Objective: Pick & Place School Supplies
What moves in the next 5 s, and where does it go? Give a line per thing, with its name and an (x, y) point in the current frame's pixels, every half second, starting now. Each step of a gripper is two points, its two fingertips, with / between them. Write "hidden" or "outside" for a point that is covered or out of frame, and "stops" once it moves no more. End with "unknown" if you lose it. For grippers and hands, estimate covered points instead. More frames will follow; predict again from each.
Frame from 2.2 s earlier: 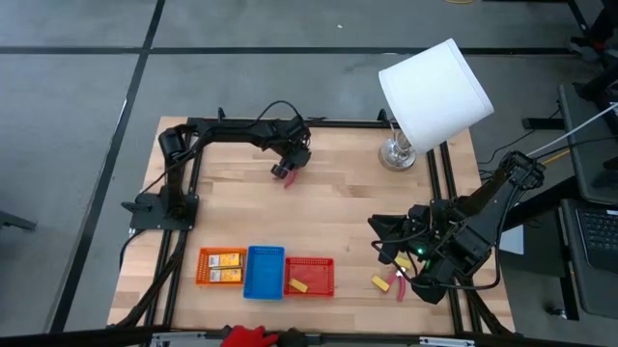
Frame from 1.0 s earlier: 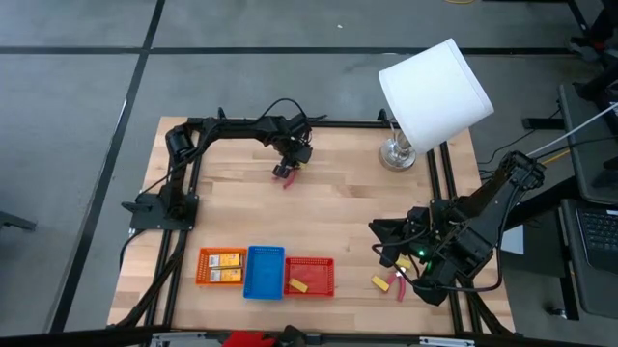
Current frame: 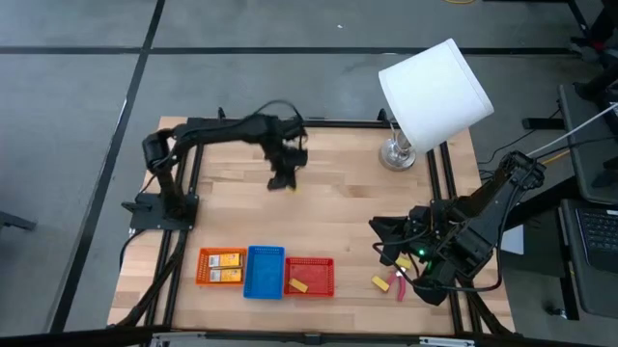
yellow eraser: (289, 187) (300, 240) (305, 268) (306, 271) (307, 270) stops
robot's left gripper: (295, 188)/(295, 188) (309, 251)/(309, 251) (308, 266)/(308, 266) (308, 270)/(308, 270) (308, 268)/(308, 271) (311, 258)/(310, 264) (298, 198)/(298, 205) (290, 182)/(290, 189) (284, 193)/(284, 201) stops
robot's right gripper: (370, 221)/(374, 218) (370, 219)/(374, 216) (369, 221)/(373, 218) (369, 221)/(373, 218) (369, 221)/(373, 218) (367, 231)/(371, 228) (377, 286)/(381, 283) (379, 272)/(386, 265) (378, 286)/(389, 274) (372, 289)/(382, 276) (372, 286)/(381, 274)

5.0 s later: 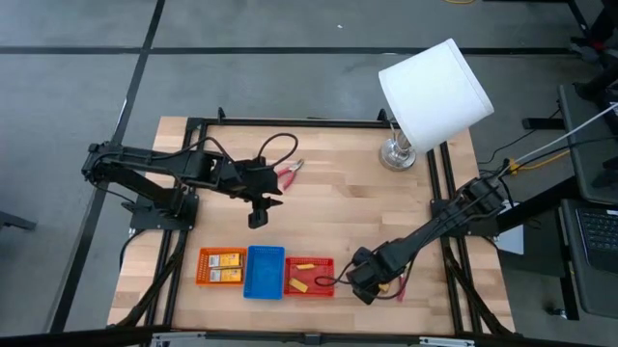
yellow eraser: (380, 283) (380, 284) hidden hidden hidden hidden (313, 277) stops
robot's left gripper: (282, 194)/(282, 202) (280, 195)/(281, 202) (280, 195)/(281, 202) (277, 195)/(278, 202) (268, 189)/(269, 196) (251, 172)/(253, 179) (249, 188)/(249, 194) (263, 194)/(263, 200) (265, 186)/(266, 192) (261, 188)/(262, 194) (246, 195)/(246, 202)
robot's right gripper: (372, 286)/(381, 274) (377, 284)/(385, 274) (366, 278)/(370, 274) (326, 256)/(330, 251) (313, 273)/(316, 268) (310, 274)/(315, 265) (353, 242)/(359, 232) (396, 252)/(400, 242) (399, 276)/(405, 262) (409, 277)/(415, 263) (402, 266)/(406, 252)

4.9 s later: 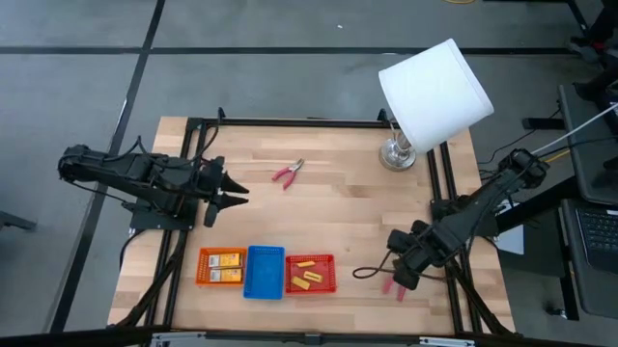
yellow eraser: hidden (403, 262) (403, 262) (403, 262) (403, 262) (401, 264) hidden (313, 273) (311, 273) (316, 275) (320, 277)
robot's left gripper: (250, 193)/(249, 200) (240, 205)/(239, 212) (238, 210)/(237, 218) (237, 211)/(237, 218) (237, 211)/(237, 218) (237, 211)/(237, 218) (238, 207)/(238, 214) (240, 208)/(241, 215) (239, 210)/(239, 218) (238, 212)/(239, 219) (242, 213)/(244, 220)
robot's right gripper: (401, 267)/(407, 253) (402, 267)/(408, 254) (404, 268)/(409, 255) (403, 268)/(409, 255) (401, 271)/(405, 260) (402, 267)/(404, 264) (388, 260)/(389, 257) (329, 262)/(330, 258) (315, 271)/(316, 263) (327, 280)/(332, 267) (362, 292)/(372, 288)

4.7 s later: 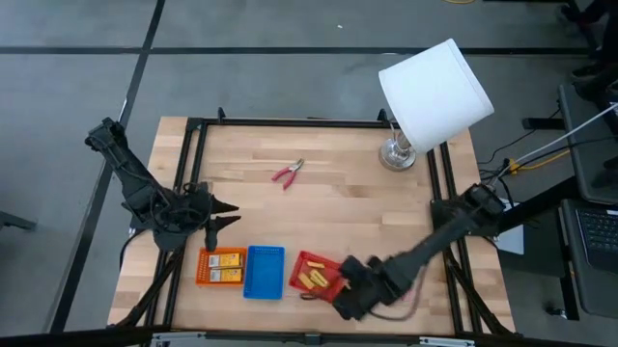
yellow eraser: (316, 264) (316, 264) (316, 264) (316, 264) (311, 263) (306, 263) stops
robot's left gripper: (239, 209)/(241, 216) (244, 214)/(246, 220) (245, 213)/(247, 219) (246, 214)/(248, 220) (246, 214)/(248, 220) (246, 214)/(248, 220) (246, 215)/(248, 220) (247, 215)/(249, 221) (251, 220)/(252, 225) stops
robot's right gripper: (341, 292)/(350, 283) (373, 299)/(383, 295) (362, 275)/(365, 274) (355, 274)/(355, 274) (345, 267)/(345, 267) (335, 261)/(335, 261) (360, 252)/(363, 250) (396, 293)/(404, 291) (396, 287)/(405, 284) (401, 289)/(409, 286) (402, 287)/(404, 286)

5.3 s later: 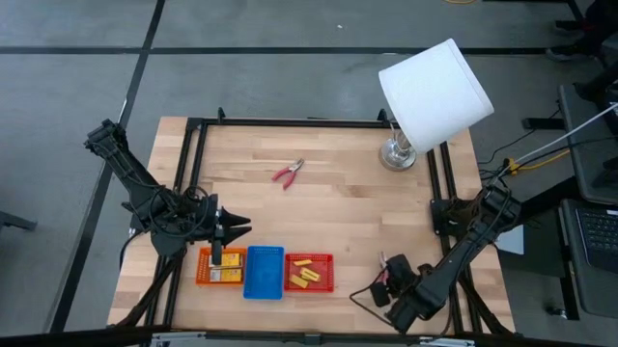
pink-handled pliers: (387, 275) (320, 274) (291, 254) (289, 257) (289, 257) (289, 257) (285, 258) (276, 258) (265, 261) (262, 269) (265, 277)
robot's left gripper: (251, 222)/(252, 228) (252, 224)/(253, 229) (265, 231)/(264, 240) (287, 227)/(285, 235) (291, 231)/(290, 234) (290, 231)/(288, 233) (281, 234)/(280, 236) (275, 230)/(275, 232) (265, 235)/(264, 236) (263, 247)/(263, 248) (269, 253)/(269, 253)
robot's right gripper: (393, 281)/(396, 280) (329, 278)/(330, 275) (297, 256)/(298, 253) (291, 254)/(292, 251) (290, 251)/(291, 248) (288, 250)/(292, 242) (285, 249)/(293, 236) (270, 245)/(274, 237) (267, 244)/(267, 243) (271, 242)/(271, 242) (301, 267)/(301, 267)

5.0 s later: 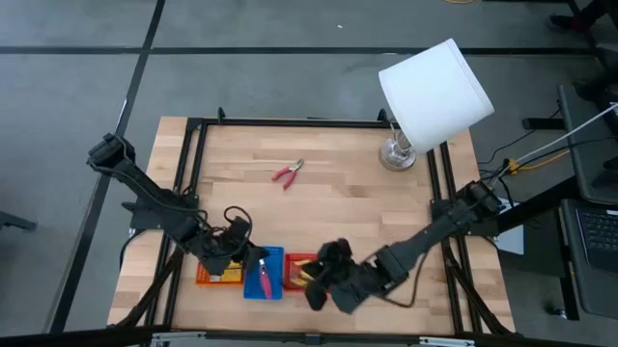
pink-handled pliers: (289, 173) (289, 173) (289, 173) (289, 173) (289, 173) (289, 173) (289, 173) (286, 170) (279, 188) (271, 220) (263, 251)
robot's left gripper: (269, 253)/(269, 253) (266, 246)/(266, 246) (269, 250)/(270, 250) (268, 243)/(275, 247) (274, 219)/(279, 225) (277, 183)/(285, 189) (278, 169)/(283, 175) (279, 175)/(279, 176) (264, 184)/(265, 185) (252, 249)/(253, 249) (255, 271)/(256, 271)
robot's right gripper: (301, 267)/(301, 267) (326, 283)/(326, 283) (330, 288)/(330, 288) (331, 288)/(331, 287) (330, 282)/(331, 281) (339, 270)/(344, 265) (342, 268)/(348, 264) (347, 276)/(352, 272) (356, 281)/(357, 278) (357, 282)/(358, 280) (358, 286)/(359, 284)

